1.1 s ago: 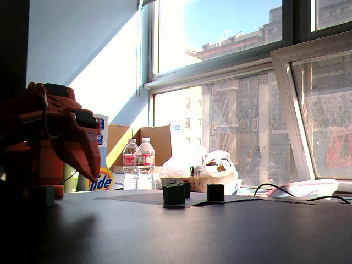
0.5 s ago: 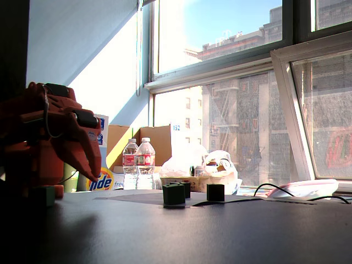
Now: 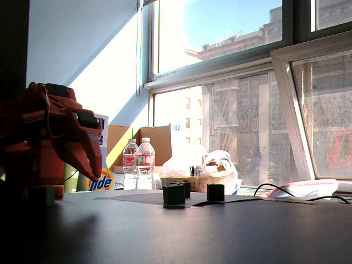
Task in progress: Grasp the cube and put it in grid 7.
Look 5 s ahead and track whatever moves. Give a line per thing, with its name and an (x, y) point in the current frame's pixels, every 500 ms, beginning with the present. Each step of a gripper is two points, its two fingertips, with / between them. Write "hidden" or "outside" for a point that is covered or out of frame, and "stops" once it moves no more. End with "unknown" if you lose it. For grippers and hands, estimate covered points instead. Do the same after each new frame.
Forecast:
green cube: (42, 196) (42, 196) (42, 196) (42, 196) (42, 196) (42, 196) (42, 193) (82, 163) (152, 133) (172, 160) (185, 187)
red robot gripper: (97, 181)/(99, 177) (97, 181)/(99, 177) (96, 183)/(98, 178) (76, 137)/(78, 133) (20, 141)/(60, 133) (24, 188)/(72, 175) (26, 197)/(64, 187) (70, 169)/(93, 161) (147, 136)/(158, 130) (169, 160)/(176, 158) (181, 188)/(189, 185)

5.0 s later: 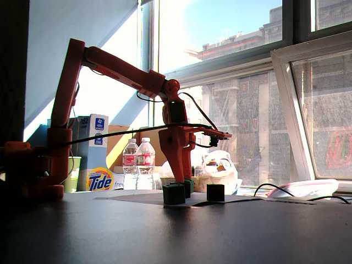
red robot gripper: (181, 188)/(189, 185) (183, 156)/(191, 154) (139, 124)/(153, 116) (89, 150)/(99, 143) (71, 186)/(73, 182) (73, 188)/(75, 183) stops

